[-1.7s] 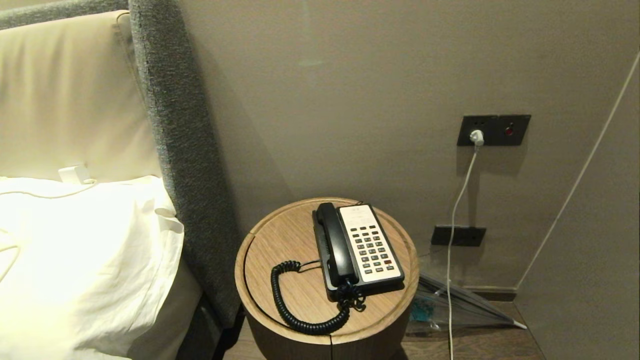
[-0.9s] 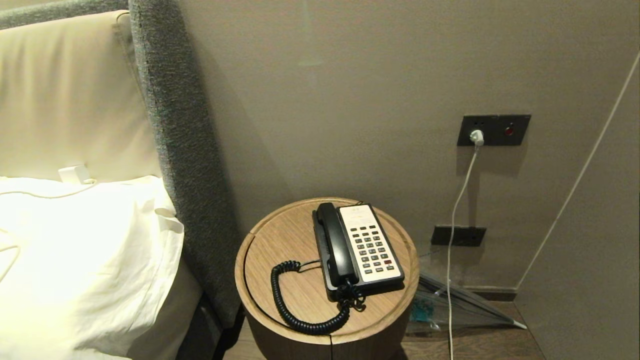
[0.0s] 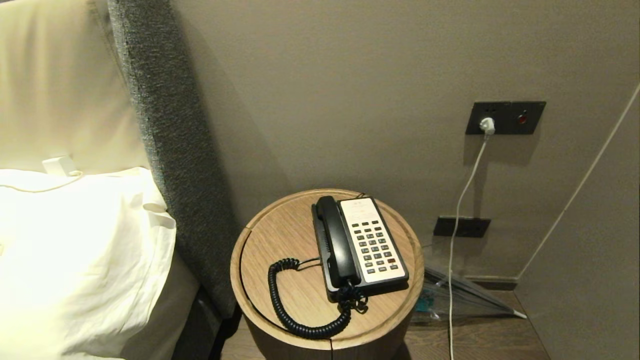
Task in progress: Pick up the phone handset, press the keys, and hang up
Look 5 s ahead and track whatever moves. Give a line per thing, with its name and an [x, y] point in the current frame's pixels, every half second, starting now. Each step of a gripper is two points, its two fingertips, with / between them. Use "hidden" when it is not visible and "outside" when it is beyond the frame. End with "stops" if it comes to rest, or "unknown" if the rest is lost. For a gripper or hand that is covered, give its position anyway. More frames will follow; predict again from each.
robot's left gripper: outside outside outside outside outside outside outside outside [107, 148]/[109, 148] [228, 194]/[231, 194] [267, 200]/[270, 200]

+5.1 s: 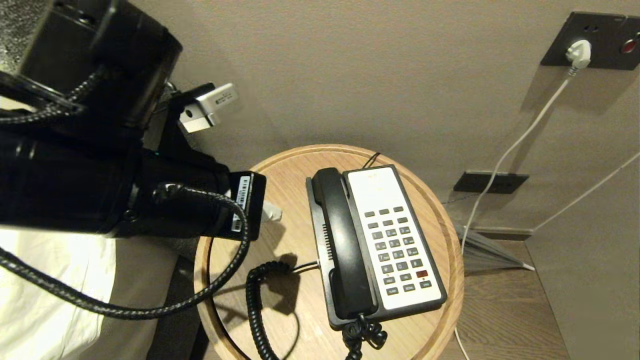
robot's left gripper: [277, 202]/[280, 203] [308, 211]/[311, 211] [308, 209]/[341, 208] [309, 200]/[364, 181] [315, 191]/[375, 158] [317, 208]/[380, 177] [318, 220]/[378, 192] [321, 223]/[378, 191] [320, 223]/[375, 189] [328, 220]/[381, 181] [330, 218]/[382, 179]

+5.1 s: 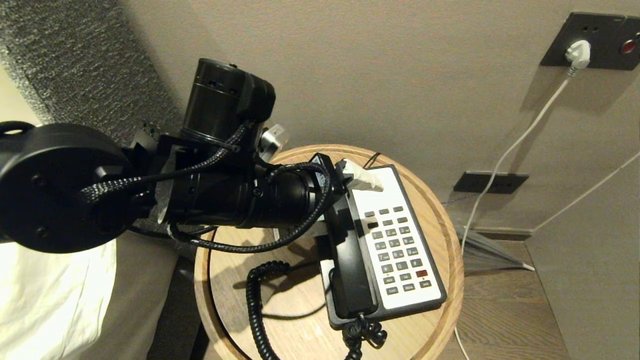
black phone handset: [344, 242] [344, 242] [344, 242] [344, 242] [345, 242] [344, 243] [329, 242] [298, 228] [222, 200] [109, 183] hidden
robot's left gripper: [330, 218]/[382, 178] [336, 214]/[386, 173] [335, 222]/[386, 182] [332, 230]/[382, 194] [329, 235]/[378, 205] [345, 229]/[363, 218] [343, 225]/[354, 218] [328, 189]/[339, 180] [272, 138]/[280, 121] [150, 99]/[142, 69] outside

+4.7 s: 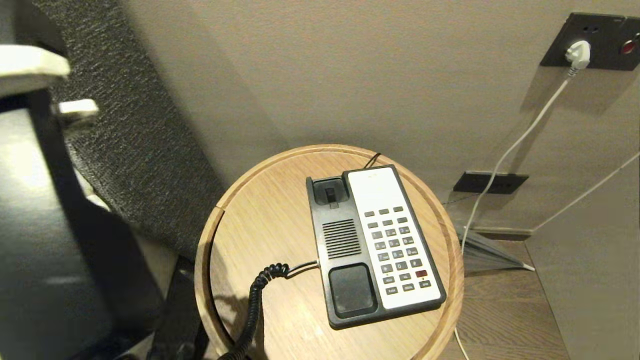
robot's left gripper: [82, 79]/[56, 37] outside stops
robot's right gripper: outside outside outside outside outside outside outside [595, 164]/[595, 164] [443, 192]/[444, 192] [420, 229]/[421, 228] [410, 231]/[411, 230]

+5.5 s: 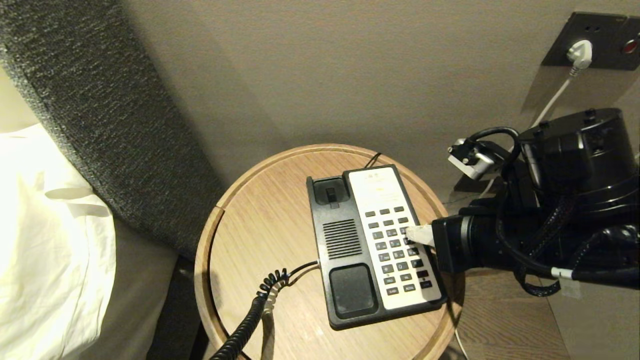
robot's right gripper: [407, 231]/[408, 231] [403, 229]/[404, 229] [406, 236]/[407, 236] [409, 231]/[410, 230] [412, 230]/[413, 230] [410, 237]/[411, 236] [407, 236]/[408, 236] [408, 242]/[410, 242] [410, 245]/[412, 245] [416, 242]/[417, 242] [417, 244]/[418, 243]

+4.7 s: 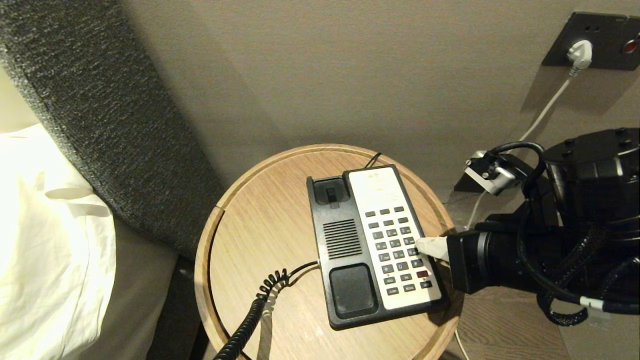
robot's right gripper: [417, 243]/[418, 242] [415, 245]/[416, 245] [414, 248]/[415, 247] [414, 248]/[416, 248] [416, 246]/[417, 246] [421, 254]/[422, 254] [417, 259]/[418, 258] [416, 263]/[417, 263] [418, 267]/[419, 266] [424, 266]/[425, 266] [427, 276]/[428, 275]

